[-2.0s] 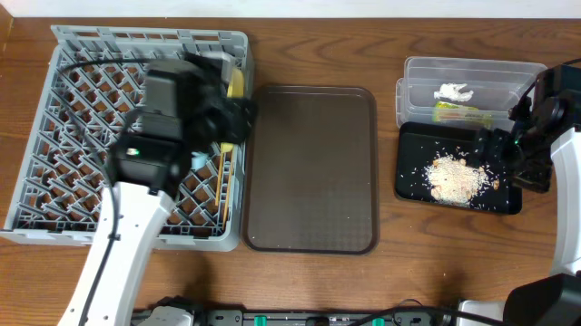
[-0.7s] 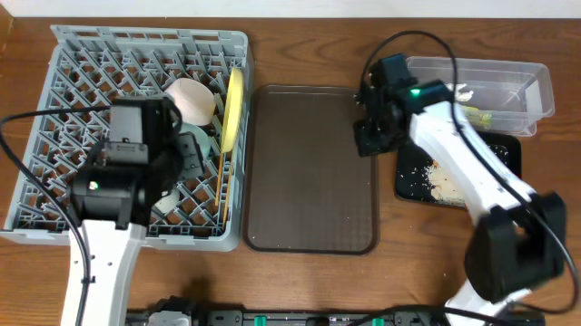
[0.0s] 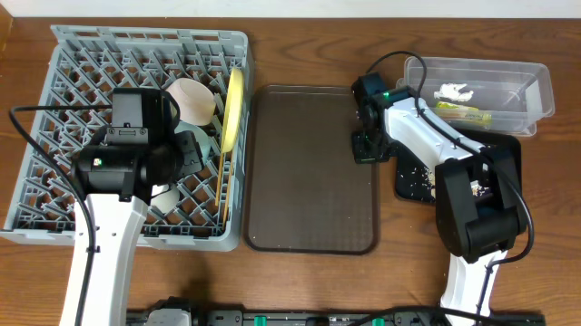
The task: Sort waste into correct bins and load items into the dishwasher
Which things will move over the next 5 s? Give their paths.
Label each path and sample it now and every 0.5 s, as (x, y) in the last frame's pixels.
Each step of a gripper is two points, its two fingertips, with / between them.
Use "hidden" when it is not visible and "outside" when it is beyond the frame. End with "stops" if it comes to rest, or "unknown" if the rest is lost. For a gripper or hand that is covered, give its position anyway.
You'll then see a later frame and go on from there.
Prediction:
brown serving tray: (311, 169) (322, 169) (331, 169) (334, 169) (334, 169) (334, 169) (334, 169) (334, 169) (334, 169) (333, 171) (328, 177)
robot's right gripper: (372, 159)/(372, 159) (383, 157)/(383, 157) (396, 156)/(396, 156) (393, 163)/(396, 162) (332, 151)/(334, 151) (295, 167)/(297, 166) (286, 172)/(289, 171) (289, 176)/(291, 175) (276, 211)/(279, 210) (269, 241)/(272, 239) (277, 249)/(282, 246)

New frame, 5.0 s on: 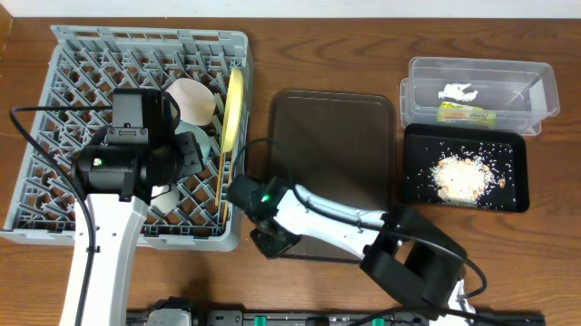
robot's left gripper: (184, 159)/(192, 156) (171, 159)/(206, 147) (185, 190)/(226, 183) (168, 199)/(217, 200) (162, 205)/(213, 207) (162, 205)/(213, 207) (163, 205)/(214, 207) (163, 205)/(214, 207) (163, 205)/(214, 207) (163, 205)/(214, 207) (147, 196)/(198, 192)
robot's right gripper: (277, 249)/(282, 246) (318, 163)/(347, 157) (402, 141)/(444, 150) (429, 169)/(479, 176) (439, 193)/(491, 201) (442, 180)/(494, 187) (448, 167)/(501, 170) (425, 186)/(475, 184) stops

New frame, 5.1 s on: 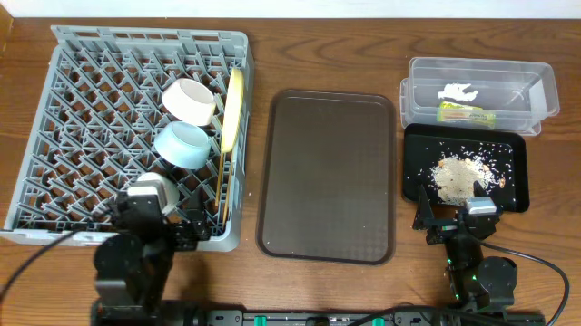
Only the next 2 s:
robot's left gripper: (151, 193)/(199, 189) (160, 179)/(206, 178) (162, 187)/(206, 184) stops

